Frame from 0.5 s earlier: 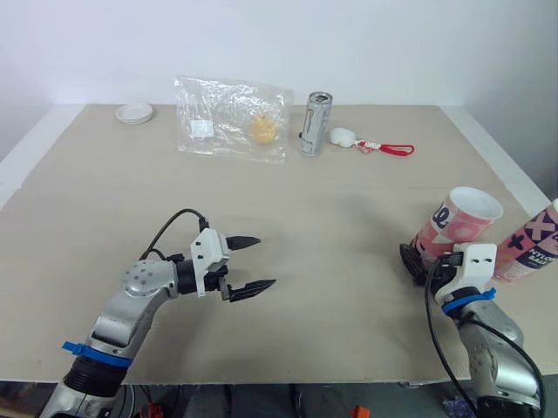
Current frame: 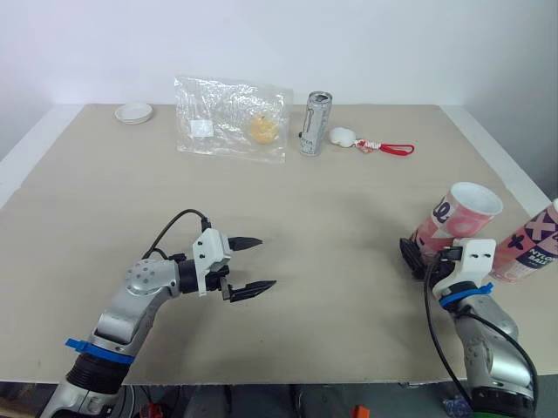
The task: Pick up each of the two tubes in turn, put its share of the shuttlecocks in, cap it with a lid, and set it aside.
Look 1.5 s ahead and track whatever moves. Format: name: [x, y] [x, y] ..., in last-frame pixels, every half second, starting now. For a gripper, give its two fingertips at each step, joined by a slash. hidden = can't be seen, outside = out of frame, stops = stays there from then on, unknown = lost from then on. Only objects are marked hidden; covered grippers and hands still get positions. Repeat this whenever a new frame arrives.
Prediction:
right gripper: [401, 239]/[439, 233] [400, 236]/[438, 233] [395, 238]/[442, 231] [395, 250]/[443, 242]

